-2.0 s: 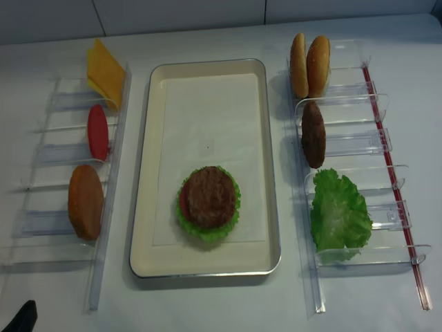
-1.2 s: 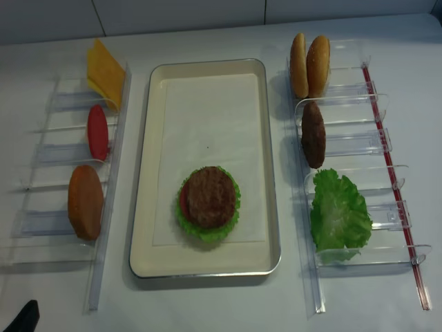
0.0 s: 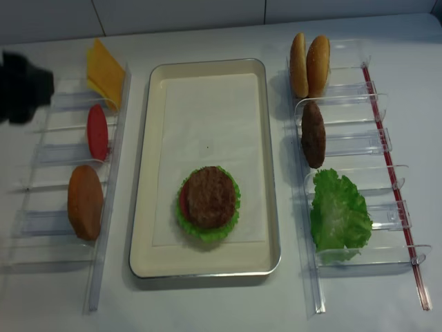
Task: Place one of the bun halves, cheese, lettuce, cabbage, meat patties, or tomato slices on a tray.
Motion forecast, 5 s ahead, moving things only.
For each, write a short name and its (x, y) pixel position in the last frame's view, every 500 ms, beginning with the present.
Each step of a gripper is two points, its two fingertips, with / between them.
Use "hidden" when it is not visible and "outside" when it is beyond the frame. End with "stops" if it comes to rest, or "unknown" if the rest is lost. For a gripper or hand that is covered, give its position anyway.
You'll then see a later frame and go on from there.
orange cheese slice: (107, 73) (107, 73) (107, 73) (107, 73) (107, 73) (107, 73) (107, 74) (108, 76) (108, 71) (104, 54) (99, 38)
black robot gripper: (50, 82)/(29, 114) (79, 41)/(58, 46) (91, 27)/(68, 29) (103, 43)/(81, 44) (108, 54)/(87, 56) (111, 56)/(91, 57) (114, 59)/(94, 60) (115, 65)/(99, 65) (110, 61)/(104, 59) (104, 43)/(98, 42) (97, 25)/(92, 24)

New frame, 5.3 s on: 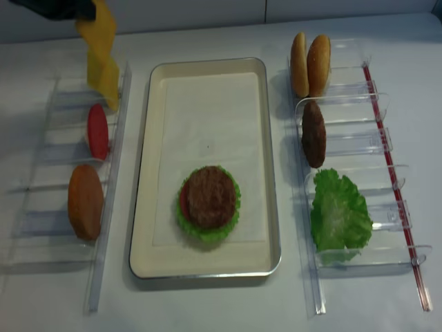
orange cheese slice: (97, 29) (115, 48) (134, 67) (153, 95) (173, 129) (193, 162) (207, 175) (209, 171) (212, 165) (216, 176) (215, 176)
black robot gripper: (93, 15)/(88, 14) (110, 36)/(105, 36) (126, 57)/(122, 59) (145, 86)/(142, 89) (167, 120)/(163, 123) (188, 154)/(185, 158) (202, 167)/(198, 171) (204, 164)/(200, 167) (207, 159)/(204, 162) (211, 169)/(208, 172) (211, 168)/(207, 172)

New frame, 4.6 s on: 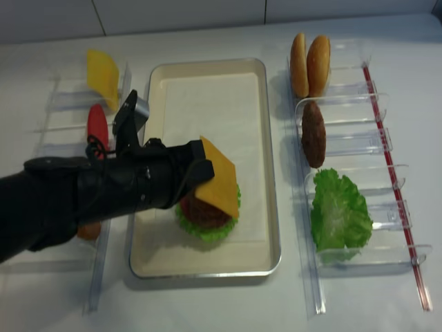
orange cheese slice: (217, 178) (215, 176) (214, 180) (214, 186) (213, 191) (212, 196) stops
black robot gripper: (211, 170)/(208, 174) (211, 168)/(207, 171) (209, 172)/(206, 176) (207, 179)/(203, 182) (202, 174)/(198, 178) (197, 168)/(192, 174) (187, 151)/(182, 157) (161, 137)/(143, 147) (124, 116)/(104, 116) (81, 87)/(63, 97) (32, 90)/(12, 103)

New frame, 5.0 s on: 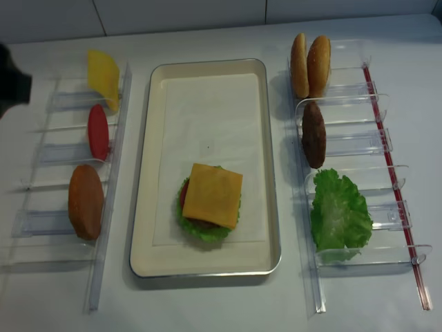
black robot gripper: (28, 92)/(7, 105) (2, 200)/(1, 236) (15, 269)/(12, 327) (37, 306)/(37, 306) (37, 308)/(37, 308) (33, 304)/(33, 304) (27, 300)/(27, 300) (24, 299)/(24, 299) stops

